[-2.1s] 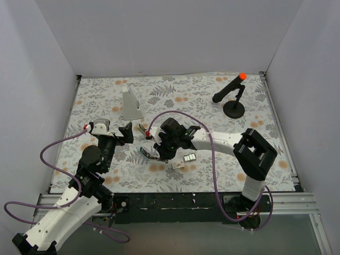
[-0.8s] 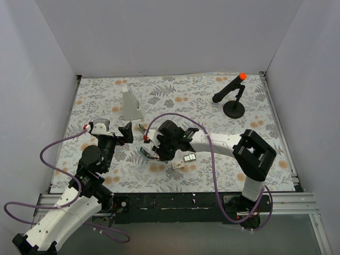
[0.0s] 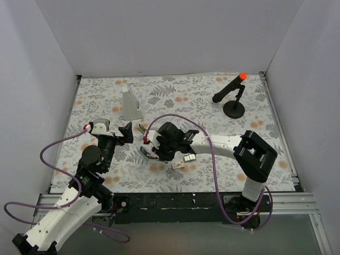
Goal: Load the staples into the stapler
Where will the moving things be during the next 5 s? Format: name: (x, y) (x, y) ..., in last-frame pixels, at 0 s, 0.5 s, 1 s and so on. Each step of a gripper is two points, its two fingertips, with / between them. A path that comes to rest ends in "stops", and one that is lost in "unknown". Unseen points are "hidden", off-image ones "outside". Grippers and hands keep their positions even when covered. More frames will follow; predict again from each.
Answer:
robot's left gripper: (109, 120)/(131, 122) (109, 120)/(131, 122) (110, 120)/(131, 122) (110, 120)/(131, 122) (111, 121)/(132, 122) (122, 131)/(140, 129) (128, 138)/(145, 135) (131, 145)/(148, 142) (140, 148)/(147, 147) (147, 148)/(153, 148) (155, 151)/(163, 151)
robot's right gripper: (161, 159)/(161, 157) (161, 159)/(161, 157) (161, 159)/(162, 157) (162, 161)/(163, 157) (165, 163)/(168, 153) (169, 163)/(171, 154) (166, 164)/(168, 156) (166, 163)/(167, 159) stops

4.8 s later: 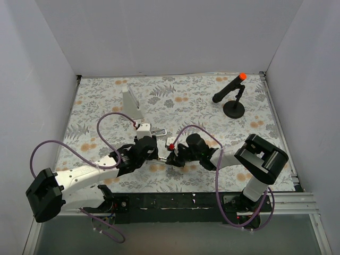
robot's left gripper: (151, 149)/(158, 150) (157, 155)/(167, 154) (139, 138)/(152, 135) (113, 128)/(132, 126) (107, 128)/(128, 126) stops
robot's right gripper: (165, 162)/(166, 160) (163, 161)/(164, 159) (166, 163)/(168, 156) (159, 153)/(161, 146) (157, 159)/(160, 150) (159, 160)/(161, 152) (160, 162)/(162, 155) (161, 160)/(162, 156) (162, 162)/(163, 157) (160, 162)/(162, 155) (157, 164)/(159, 155)

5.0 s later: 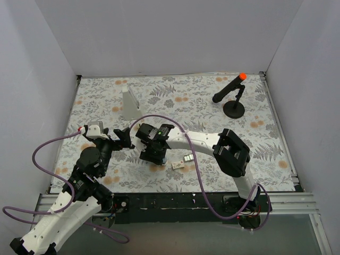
light blue stapler: (156, 158) (161, 155) (190, 144) (220, 132) (229, 129) hidden hidden hidden hidden hidden (229, 129)
beige stapler: (152, 132) (152, 132) (152, 132) (152, 132) (152, 132) (152, 132) (152, 132) (152, 132) (152, 131) (154, 134) (156, 144)
robot's left gripper: (108, 128)/(128, 127) (108, 128)/(128, 127) (108, 129)/(129, 127) (111, 129)/(132, 128) (116, 131)/(136, 130) (127, 126)/(147, 126) (120, 118)/(141, 118) (109, 119)/(130, 119) stops
robot's right gripper: (157, 164)/(159, 155) (160, 158)/(162, 153) (189, 136)/(193, 133) (217, 133)/(222, 132) (224, 131)/(234, 129) (211, 122)/(221, 118) (176, 132)/(179, 123) (160, 132)/(160, 124) (159, 133)/(159, 131) (160, 137)/(160, 134) (164, 149)/(165, 147)

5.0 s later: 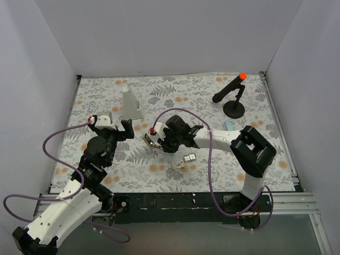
robot's right gripper: (165, 150)/(165, 148) (165, 150)/(166, 149) (163, 155)/(169, 149) (162, 143)/(177, 133) (182, 149)/(194, 144) (187, 155)/(193, 153) (188, 157)/(192, 155) stops

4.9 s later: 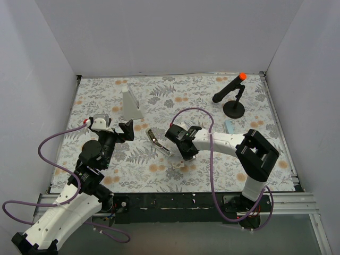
robot's right gripper: (188, 157)/(192, 155) (188, 158)/(191, 156) (189, 157)/(190, 156) (188, 152)/(190, 152) (176, 144)/(177, 143) (164, 144)/(165, 143) (162, 147)/(163, 146) (162, 146)/(163, 145) stops

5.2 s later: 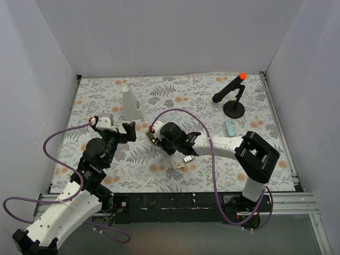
beige stapler: (158, 143) (158, 143) (159, 144) (159, 145) (160, 145) (161, 146) (161, 146) (162, 147) hidden hidden (163, 148)
robot's left gripper: (113, 120)/(134, 121) (113, 120)/(134, 121) (119, 121)/(139, 123) (128, 125)/(147, 127) (135, 125)/(152, 125) (142, 130)/(155, 131) (151, 134)/(157, 135) (158, 139)/(164, 140) (166, 142)/(171, 144) (162, 146)/(174, 147) (129, 126)/(147, 126)
robot's right gripper: (164, 149)/(166, 146) (164, 151)/(168, 146) (171, 156)/(178, 147) (167, 154)/(172, 146) (168, 154)/(171, 148) (168, 151)/(169, 149) (168, 151)/(169, 149) (168, 152)/(169, 150) (168, 153)/(169, 151) (168, 154)/(170, 150) (166, 151)/(172, 141)

